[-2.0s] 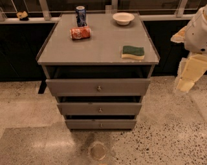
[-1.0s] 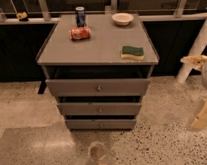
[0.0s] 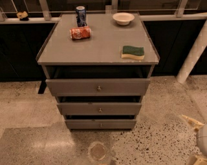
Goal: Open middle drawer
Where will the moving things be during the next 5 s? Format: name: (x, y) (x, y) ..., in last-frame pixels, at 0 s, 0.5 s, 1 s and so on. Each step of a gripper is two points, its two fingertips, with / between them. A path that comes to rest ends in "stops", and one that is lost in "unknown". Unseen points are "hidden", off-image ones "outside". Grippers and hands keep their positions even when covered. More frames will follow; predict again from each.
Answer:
robot gripper: (181, 115)/(188, 164) (172, 126)/(175, 164) (162, 129)/(161, 164) (157, 128)/(154, 164) (151, 127)/(148, 164) (140, 124)/(134, 157) (132, 119)/(121, 147) (131, 116)/(118, 142) (131, 115)/(117, 141) (133, 110)/(117, 135) (133, 106)/(117, 130)

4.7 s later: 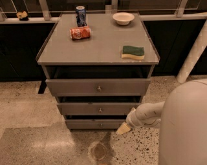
robot gripper: (133, 108)/(117, 133) (132, 105)/(117, 129) (132, 103)/(117, 126) (131, 101)/(117, 123) (131, 100)/(118, 121) (132, 100)/(118, 120) (129, 103)/(120, 116) (127, 106)/(123, 112) (126, 108)/(124, 111) stops

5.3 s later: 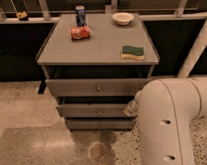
grey drawer with metal knob: (99, 107) (99, 107) (99, 107) (99, 108) (99, 109) (99, 110) (99, 111) (99, 112) stops
robot gripper: (125, 109)/(124, 112) (125, 109)/(123, 112) (125, 109)/(123, 112) (126, 109)/(123, 113) (126, 110)/(124, 113) (127, 111)/(125, 115) (128, 112)/(125, 116) (128, 112)/(125, 116) (128, 113)/(125, 116) (129, 112)/(125, 118) (131, 109)/(123, 123)

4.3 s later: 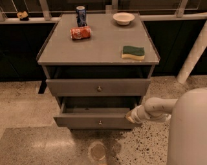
robot gripper: (128, 113)/(125, 117) (131, 110)/(124, 121) (133, 107)/(122, 126) (135, 105)/(121, 130) (136, 105)/(122, 131) (138, 108)/(123, 131) (139, 109)/(123, 132) (138, 110)/(125, 127) (137, 111)/(127, 122) (137, 112)/(128, 120) (137, 112)/(128, 120)

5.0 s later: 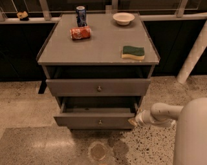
robot gripper: (137, 112)/(128, 120) (137, 110)/(127, 124) (138, 109)/(125, 128) (138, 108)/(124, 129) (137, 110)/(125, 124) (137, 111)/(128, 120) (136, 108)/(128, 117) (136, 110)/(130, 117) (136, 111)/(130, 117) (135, 116)/(130, 120) (135, 120)/(133, 122)

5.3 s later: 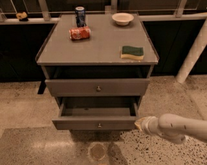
robot gripper: (136, 121)/(135, 123) (136, 126)/(135, 128) (136, 127)/(136, 129) (136, 127)/(136, 129) (136, 127)/(136, 129) (136, 127)/(135, 129) (136, 127)/(135, 130) (142, 122)/(130, 135) (142, 113)/(126, 136) (138, 109)/(125, 133) (135, 113)/(126, 128)

